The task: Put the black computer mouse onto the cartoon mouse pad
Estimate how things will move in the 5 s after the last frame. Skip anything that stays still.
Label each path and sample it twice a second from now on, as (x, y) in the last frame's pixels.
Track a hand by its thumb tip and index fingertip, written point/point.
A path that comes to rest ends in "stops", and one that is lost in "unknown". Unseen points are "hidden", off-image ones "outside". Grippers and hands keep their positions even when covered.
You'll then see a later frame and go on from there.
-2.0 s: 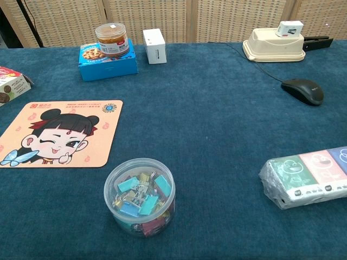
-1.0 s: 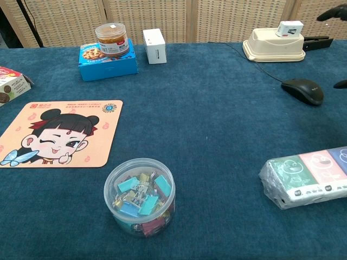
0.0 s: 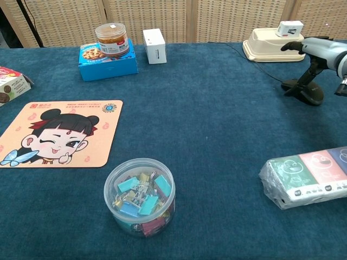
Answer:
black computer mouse: (304, 91) (304, 91) (304, 91) (304, 91) (284, 92) (241, 97) (202, 111) (192, 119) stops
left hand: outside outside outside outside outside outside outside outside outside (15, 96)/(55, 21) (107, 112)/(152, 56)
right hand: (285, 94)/(281, 49) (288, 96)/(287, 52) (289, 101)/(289, 60) (289, 96)/(289, 73) (273, 94)/(269, 80) (236, 101)/(225, 85) (198, 117)/(184, 97) (187, 126)/(172, 86) (222, 116)/(202, 54) (339, 106)/(299, 47) outside

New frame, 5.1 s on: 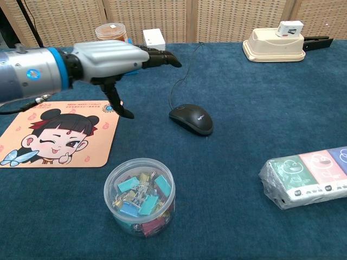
black computer mouse: (192, 119) (192, 119) (192, 119) (192, 119) (170, 108) (114, 103) (64, 120) (44, 135) (48, 131) (56, 128) (57, 127)
left hand: (133, 117)/(181, 66) (166, 125)/(210, 85) (176, 130)/(208, 103) (182, 131)/(205, 112) (160, 118)/(185, 101) (101, 111)/(130, 96) (47, 124)/(82, 114) (26, 135)/(63, 130) (31, 133)/(66, 128) (38, 129)/(79, 122) (32, 105)/(77, 69)

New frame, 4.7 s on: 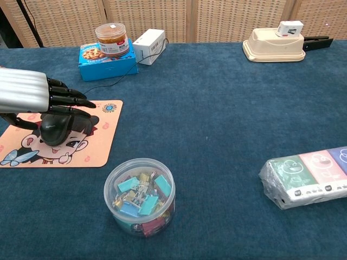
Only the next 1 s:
left hand: (37, 127)/(90, 116) (27, 85)/(66, 28) outside

